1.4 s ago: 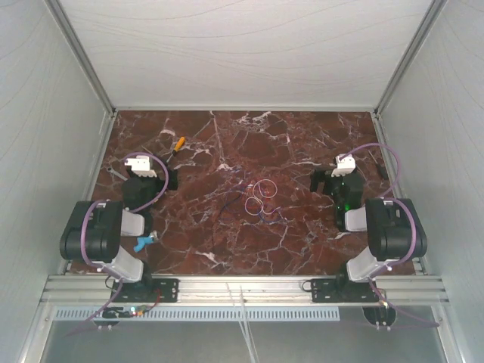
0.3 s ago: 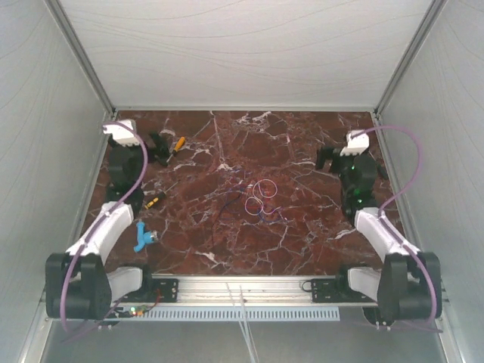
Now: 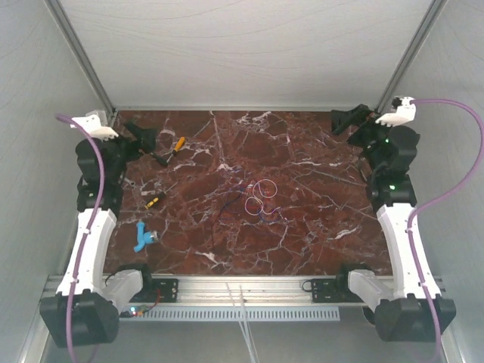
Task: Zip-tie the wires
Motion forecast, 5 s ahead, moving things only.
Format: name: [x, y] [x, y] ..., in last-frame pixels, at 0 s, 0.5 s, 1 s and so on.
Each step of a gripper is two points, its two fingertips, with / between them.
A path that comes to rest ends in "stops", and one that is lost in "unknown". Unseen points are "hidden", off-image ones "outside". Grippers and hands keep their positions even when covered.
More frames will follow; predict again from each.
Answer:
white wire: [261, 197] [261, 197] [260, 197] [260, 191] [262, 159] [265, 141] stops
purple wire: [268, 216] [268, 216] [268, 216] [270, 207] [277, 172] [278, 151] [278, 150] [278, 150] [278, 150] [279, 149] [283, 138]
blue wire: [235, 186] [235, 186] [235, 186] [235, 180] [237, 155] [239, 138] stops
red wire: [253, 187] [253, 187] [253, 187] [253, 181] [255, 155] [257, 140] stops
black zip tie: [222, 213] [222, 213] [222, 213] [221, 207] [219, 181] [217, 161] stops
left gripper: [150, 150]/[126, 123] [182, 175]/[167, 157] [215, 201]/[207, 190] [240, 209]/[237, 204] [242, 175]/[240, 172] [242, 149]/[239, 142] [240, 145]/[226, 118] [218, 194]/[205, 167] [219, 198]/[203, 172] stops
right gripper: [334, 134]/[333, 111] [303, 167]/[303, 151] [272, 201]/[273, 191] [252, 213]/[255, 208] [256, 173]/[258, 169] [261, 146]/[265, 137] [264, 137]/[276, 109] [274, 160]/[278, 134] [279, 163]/[282, 146] [284, 159]/[286, 153] [288, 132]/[290, 130]

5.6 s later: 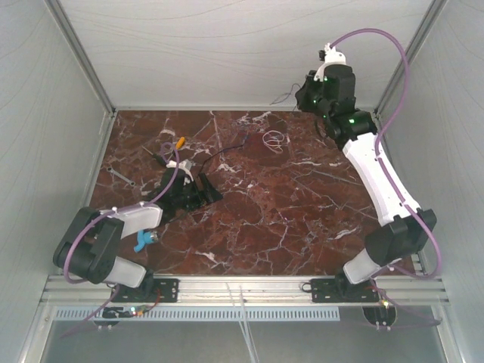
white wire: [274, 141] [272, 170] [272, 174] [273, 175] [278, 158] [272, 167] [268, 175] [265, 169] [258, 153] [239, 142] [230, 137]
purple wire: [287, 101] [282, 114] [284, 138] [285, 148] [278, 98] [272, 117] [271, 126] [284, 119] [292, 124] [272, 163] [254, 191]
left gripper: [222, 199]/[203, 174] [222, 195]/[203, 169] [230, 190]/[209, 165] [237, 185]/[215, 161] [240, 170]/[216, 147] [247, 176]/[224, 153] [265, 173]/[247, 152] [272, 154]/[262, 143] [261, 139]/[257, 132] [242, 146]/[233, 124] [229, 153]/[213, 131]
right gripper: [296, 97]/[296, 94] [286, 110]/[287, 107] [287, 142]/[288, 140] [289, 159]/[291, 156] [296, 96]/[297, 93] [286, 114]/[287, 112] [282, 121]/[283, 118] [297, 114]/[298, 111] [309, 118]/[310, 115] [292, 155]/[293, 153] [273, 182]/[274, 179]

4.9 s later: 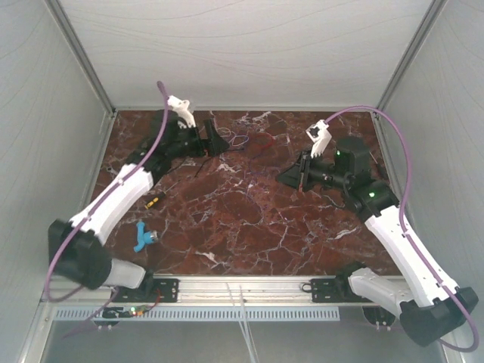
purple wire: [256, 189] [244, 203] [238, 204] [242, 206] [261, 232] [262, 224] [264, 219] stops
left gripper: [228, 147]/[210, 121] [230, 186]/[227, 182] [237, 198]/[236, 195] [228, 175]/[226, 173] [237, 198]/[236, 195] [248, 185]/[246, 183] [262, 176]/[260, 174] [263, 178]/[262, 176] stops
right gripper: [275, 179]/[276, 177] [259, 194]/[260, 192] [253, 194]/[254, 191] [271, 209]/[272, 206] [280, 247]/[281, 245] [275, 251]/[276, 248] [272, 248]/[273, 245] [272, 238]/[275, 230] [267, 211]/[272, 192] [265, 195]/[270, 176] [267, 206]/[269, 201]

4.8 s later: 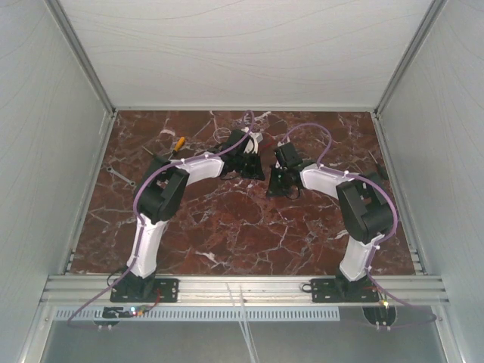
purple wire: [264, 219] [265, 222] [265, 225] [265, 225] [265, 225] [265, 225] [265, 225] [264, 217] [263, 206] stops
left gripper: [265, 180]/[263, 178] [268, 178]/[266, 175] [271, 175]/[269, 173] [276, 174]/[274, 169] [278, 171]/[275, 149] [248, 179]/[245, 150] [225, 189]/[217, 160] [221, 192]/[212, 163] [224, 194]/[214, 165] [235, 185]/[231, 158] [247, 175]/[249, 151]
right gripper: [266, 197]/[268, 191] [269, 222]/[271, 218] [272, 248]/[273, 245] [270, 253]/[273, 250] [266, 252]/[271, 224] [259, 238]/[263, 205] [251, 234]/[254, 225] [253, 217]/[256, 215] [259, 195]/[261, 193] [271, 189]/[278, 178] [282, 182]/[295, 164]

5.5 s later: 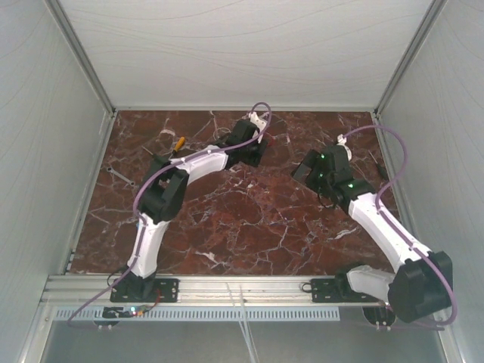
white wire: [230, 137] [230, 137] [230, 137] [230, 137] [236, 139] [249, 149] [241, 142] [229, 131] stops
blue wire: [240, 138] [240, 138] [240, 138] [242, 140] [252, 138] [260, 124] [251, 101] [239, 76] [243, 87] [248, 97] [251, 101]
red wire: [260, 142] [260, 142] [260, 142] [260, 142] [259, 142] [256, 141] [235, 130] [210, 115] stops
black zip tie: [216, 159] [216, 159] [216, 159] [216, 159] [223, 155] [225, 154] [231, 157] [239, 161] stops
left gripper: [257, 166]/[265, 144] [252, 160]/[262, 142] [251, 161]/[258, 149] [254, 163]/[257, 159] [265, 144]/[266, 141] [258, 109]/[259, 106] [245, 83]/[246, 80] [232, 58]/[232, 55] [236, 76]/[236, 73] [240, 92]/[240, 89] [241, 95]/[240, 92]
right gripper: [293, 177]/[310, 151] [291, 182]/[311, 156] [291, 184]/[311, 158] [291, 184]/[311, 159] [292, 179]/[314, 153] [293, 164]/[316, 141] [290, 165]/[297, 147] [286, 171]/[274, 156] [264, 155]/[268, 140] [244, 139]/[261, 125] [248, 128]/[251, 125]

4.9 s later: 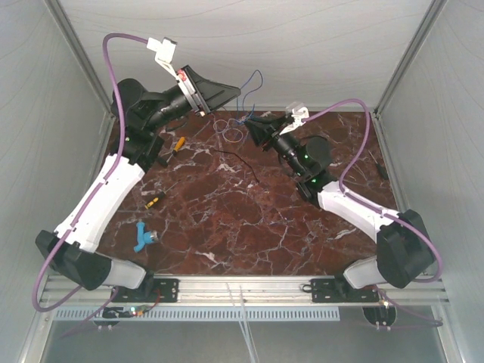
blue wire: [249, 97] [261, 121] [273, 179] [275, 198] [275, 201] [274, 202] [274, 203] [273, 204] stops
left gripper: [240, 93]/[240, 90] [241, 106]/[240, 104] [256, 150]/[255, 148] [259, 162]/[257, 160] [258, 163]/[257, 161] [258, 165]/[257, 162] [260, 165]/[258, 161] [259, 164]/[256, 145] [257, 175]/[254, 153] [254, 192]/[252, 180] [259, 205]/[257, 201]
right gripper: [245, 123]/[248, 119] [265, 156]/[267, 154] [278, 210]/[279, 208] [280, 232]/[281, 230] [278, 237]/[279, 235] [276, 239]/[278, 236] [275, 240]/[277, 235] [276, 236]/[283, 214] [281, 221]/[290, 194] [287, 201]/[296, 181] [288, 201]/[292, 195]

